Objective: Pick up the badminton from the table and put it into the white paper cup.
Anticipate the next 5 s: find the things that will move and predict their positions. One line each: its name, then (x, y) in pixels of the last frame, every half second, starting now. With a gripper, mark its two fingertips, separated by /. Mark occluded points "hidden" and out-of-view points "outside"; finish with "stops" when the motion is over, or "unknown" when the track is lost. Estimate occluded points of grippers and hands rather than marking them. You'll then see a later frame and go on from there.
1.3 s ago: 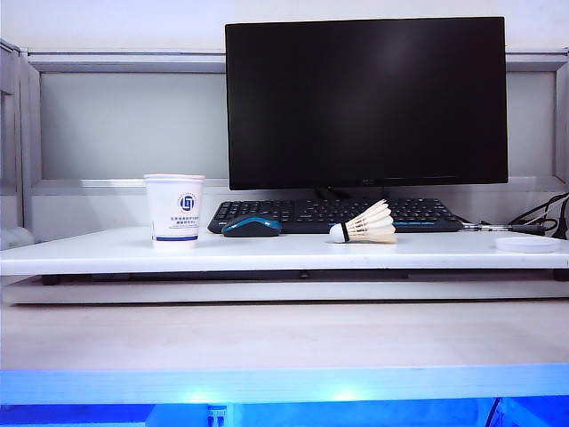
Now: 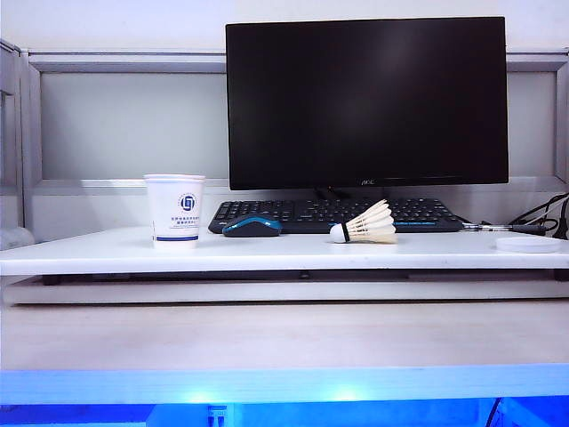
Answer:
white feather shuttlecock: (365, 225) (365, 225) (365, 225) (365, 225) (365, 225) (363, 221) (338, 169) (281, 107) (242, 114) (205, 126) (183, 178)
robot's right gripper: outside outside/(562, 32) (378, 120)/(429, 157) (354, 188)/(402, 219) (359, 201)/(384, 219) (369, 203)/(370, 204) (356, 151)/(357, 152) (281, 85)/(282, 85) (222, 72)/(223, 72) (204, 103)/(205, 103) (187, 105)/(198, 110)

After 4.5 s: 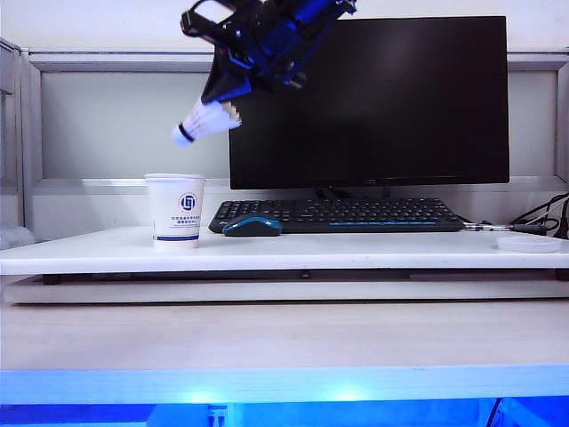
white feather shuttlecock: (207, 121) (185, 173) (174, 199) stops
robot's right gripper: (205, 94)/(207, 94) (188, 105)/(197, 110) (181, 95)/(208, 107) (225, 87)/(226, 88) (298, 27)/(299, 27) outside outside outside outside outside outside

